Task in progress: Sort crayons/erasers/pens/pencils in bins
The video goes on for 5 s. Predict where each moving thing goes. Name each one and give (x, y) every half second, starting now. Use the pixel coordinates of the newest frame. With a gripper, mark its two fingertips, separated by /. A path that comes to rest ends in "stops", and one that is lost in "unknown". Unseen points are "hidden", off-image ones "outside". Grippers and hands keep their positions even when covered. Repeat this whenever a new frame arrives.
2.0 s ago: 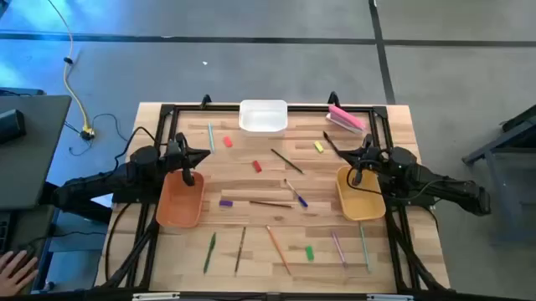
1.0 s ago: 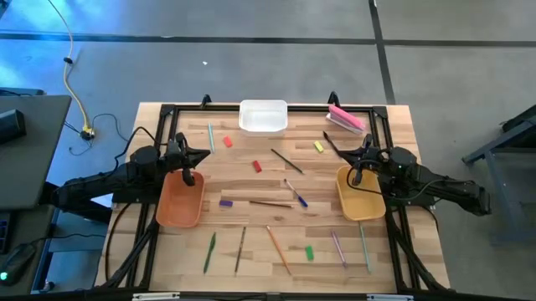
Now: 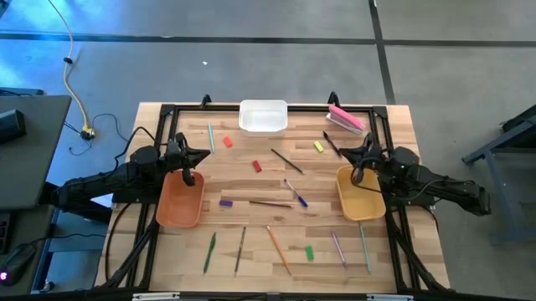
robot's right gripper: (339, 150)/(339, 150) (345, 140)/(345, 140) (326, 132)/(326, 132) (314, 134)/(314, 134) (318, 145)/(319, 144) (316, 147)/(322, 143) (316, 148)/(320, 146) (320, 150)/(321, 148) (319, 155)/(321, 154) (343, 179)/(345, 177) (353, 187)/(355, 186)

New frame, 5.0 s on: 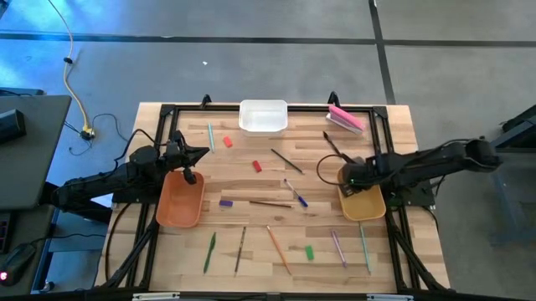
black pen: (332, 145) (332, 145) (332, 145) (332, 145) (332, 145) (332, 145) (332, 145) (327, 140) (315, 127) (302, 115) (268, 110)
robot's right gripper: (353, 187)/(355, 186) (353, 188)/(359, 185) (336, 171)/(337, 169) (322, 154)/(322, 154) (332, 151)/(336, 148) (335, 151)/(339, 148) (336, 150)/(341, 147) (335, 153)/(339, 150) (337, 151)/(338, 151) (311, 123)/(311, 122) (276, 117)/(276, 116)

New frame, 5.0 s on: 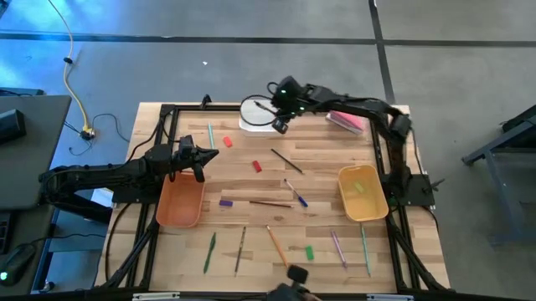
black pen: (268, 110) (262, 119) stops
robot's left gripper: (219, 152)/(219, 152) (219, 152)/(219, 152) (219, 152)/(219, 152) (219, 151)/(219, 151) (219, 152)/(219, 152) (220, 154)/(220, 154) (220, 154)/(220, 154) (222, 157)/(222, 157) (224, 158)/(224, 158) (228, 161)/(228, 161) (231, 159)/(231, 159)
robot's right gripper: (276, 117)/(276, 116) (269, 124)/(270, 123) (270, 127)/(271, 125) (269, 118)/(270, 116) (273, 121)/(273, 121) (296, 156)/(296, 156) (303, 169)/(306, 165) (300, 172)/(302, 168) (302, 175)/(304, 171) (298, 173)/(301, 168) (300, 172)/(300, 171)

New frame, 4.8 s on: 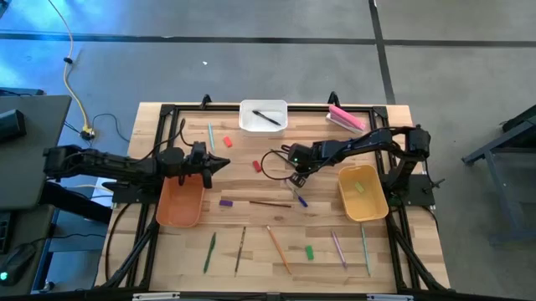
dark green pencil: (287, 161) (284, 160) (276, 154) (267, 148) (268, 149) (268, 150) (267, 150) (264, 150) (252, 162) (220, 176) (188, 191)
robot's left gripper: (230, 161)/(230, 161) (234, 156)/(235, 159) (238, 152)/(239, 156) (255, 145)/(256, 152) (264, 137)/(266, 144) (264, 138)/(265, 139) (265, 140)/(265, 140) (264, 140)/(264, 140) (259, 154)/(259, 154) (233, 170)/(233, 170) (200, 176)/(200, 176)
robot's right gripper: (299, 172)/(300, 170) (298, 170)/(298, 170) (279, 165)/(280, 165) (274, 163)/(274, 163) (274, 164)/(274, 164) (274, 164)/(274, 164) (273, 165)/(274, 160) (283, 164)/(285, 153) (292, 156)/(292, 155) (283, 157)/(283, 157) (281, 157)/(281, 157)

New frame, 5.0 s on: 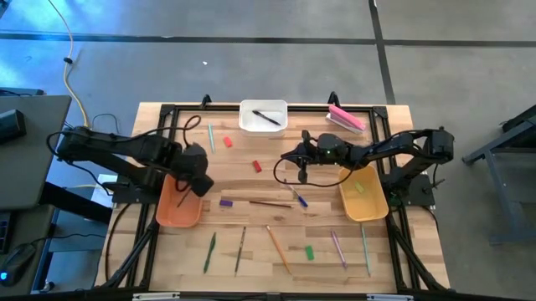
dark green pencil: (188, 191) (187, 193) (186, 196) (185, 198) (185, 200) stops
robot's left gripper: (200, 176)/(200, 176) (193, 185)/(193, 185) (192, 186)/(192, 186) (193, 187)/(193, 187) (192, 186)/(194, 188) (194, 185)/(195, 186) (222, 175)/(222, 175) (235, 163)/(235, 163) (238, 150)/(238, 150) (218, 141)/(220, 142) (212, 141)/(219, 143)

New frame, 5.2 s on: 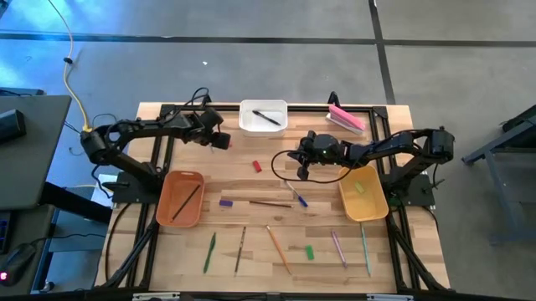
light blue pen: (211, 138) hidden hidden hidden hidden (267, 122) stops
robot's left gripper: (210, 139)/(216, 141) (210, 143)/(215, 144) (211, 141)/(211, 141) (209, 128)/(209, 128) (237, 100)/(237, 100) (259, 116)/(259, 116) (259, 119)/(259, 119) (267, 116)/(267, 116) (265, 130)/(265, 130) (236, 146)/(236, 146) (229, 154)/(229, 154)
robot's right gripper: (288, 155)/(288, 155) (288, 155)/(288, 155) (288, 155)/(288, 155) (288, 155)/(288, 155) (288, 155)/(288, 155) (288, 155)/(288, 155) (287, 155)/(287, 155) (287, 155)/(287, 155) (284, 157)/(284, 157) (297, 164)/(297, 164) (301, 194)/(301, 194)

